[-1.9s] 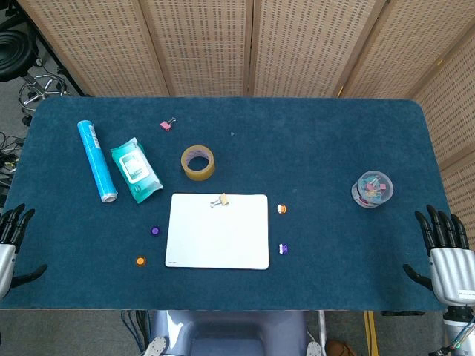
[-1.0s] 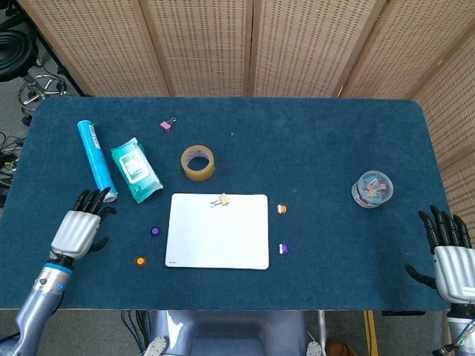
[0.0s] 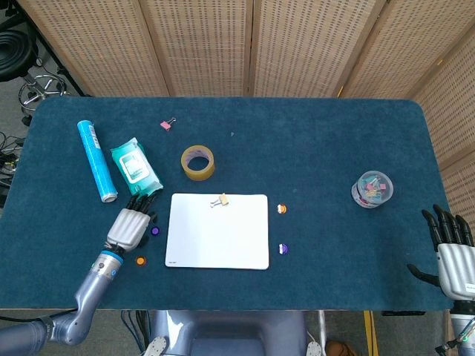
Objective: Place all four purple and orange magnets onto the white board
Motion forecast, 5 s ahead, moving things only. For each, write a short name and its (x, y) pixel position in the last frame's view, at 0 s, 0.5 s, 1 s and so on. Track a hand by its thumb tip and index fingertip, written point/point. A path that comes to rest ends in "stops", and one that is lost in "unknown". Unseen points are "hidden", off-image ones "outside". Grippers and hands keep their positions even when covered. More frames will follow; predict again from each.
purple magnet: (155, 231) (155, 231) (156, 230) (154, 229) (172, 218) (188, 215) stops
left robot hand: (147, 237)/(155, 221) (151, 237)/(158, 223) (153, 236)/(160, 224) (152, 235)/(159, 223) (170, 225)/(176, 212) (185, 225)/(196, 200) (170, 240)/(183, 213) (136, 262)/(149, 241) (123, 268)/(133, 251) (131, 268)/(140, 251) (135, 267)/(145, 253)

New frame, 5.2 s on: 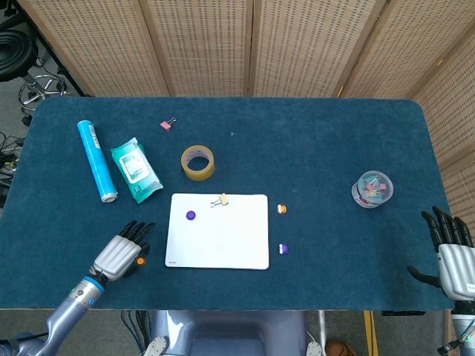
orange magnet: (140, 261) (140, 261) (141, 258) (173, 253) (191, 252) (196, 253) stops
left robot hand: (137, 267)/(145, 254) (138, 267)/(145, 255) (139, 264)/(145, 252) (170, 259)/(178, 247) (187, 258)/(202, 238) (184, 254)/(204, 220) (145, 244)/(158, 199) (100, 242)/(101, 191) (84, 243)/(80, 190) (83, 241)/(78, 189) (81, 241)/(76, 188)
right robot hand: (407, 266)/(422, 212) (407, 266)/(422, 212) (407, 267)/(422, 212) (408, 267)/(423, 212) (409, 268)/(425, 213) (408, 267)/(423, 213) (389, 261)/(397, 210) (347, 244)/(342, 202) (300, 225)/(287, 191) (288, 222)/(279, 197) (286, 219)/(280, 202)

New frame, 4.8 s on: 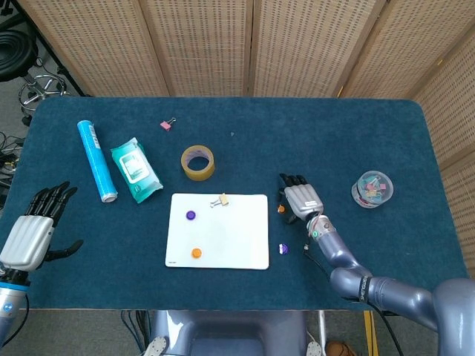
orange magnet with white patch: (281, 209) (281, 209) (281, 209) (281, 207) (279, 208) (262, 224) (238, 248) (227, 253) stops
left robot hand: (82, 241)/(76, 188) (80, 240)/(74, 187) (79, 240)/(73, 187) (79, 240)/(73, 187) (81, 241)/(74, 188) (81, 242)/(75, 189) (81, 244)/(75, 190) (80, 245)/(74, 190) (80, 247)/(74, 191) (81, 249)/(76, 192) (82, 251)/(80, 194)
right robot hand: (286, 220)/(280, 201) (285, 218)/(280, 202) (283, 216)/(280, 203) (282, 214)/(279, 202) (281, 214)/(278, 202) (265, 230)/(259, 218) (240, 254)/(233, 242) (229, 259)/(222, 248) (229, 262)/(220, 249) (239, 258)/(229, 242) (266, 250)/(256, 233)

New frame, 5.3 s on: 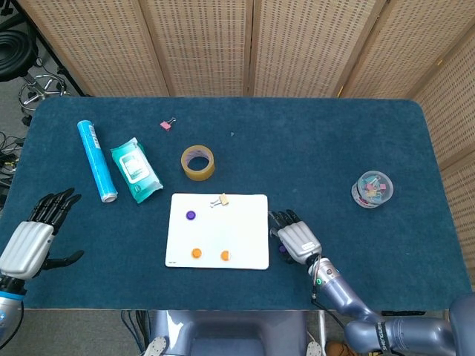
purple magnet with white patch: (283, 249) (283, 249) (283, 249) (283, 249) (284, 248) (285, 247) (285, 243) (252, 224) (228, 215) (222, 216) (220, 217)
right robot hand: (282, 254)/(272, 235) (284, 255)/(279, 241) (284, 255)/(279, 241) (284, 255)/(280, 242) (284, 254)/(281, 242) (286, 253)/(282, 242) (286, 249)/(281, 237) (254, 231)/(248, 220) (229, 222)/(223, 211) (223, 222)/(217, 211) (222, 223)/(217, 213)

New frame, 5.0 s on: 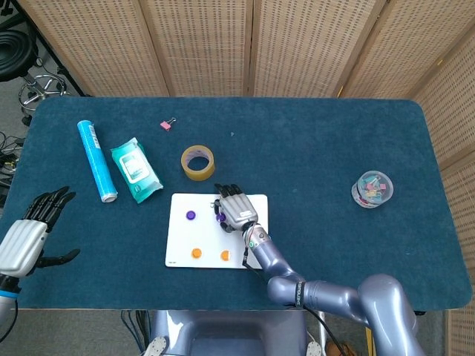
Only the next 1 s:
right robot hand: (222, 223)/(217, 213) (221, 223)/(214, 208) (246, 223)/(231, 185)

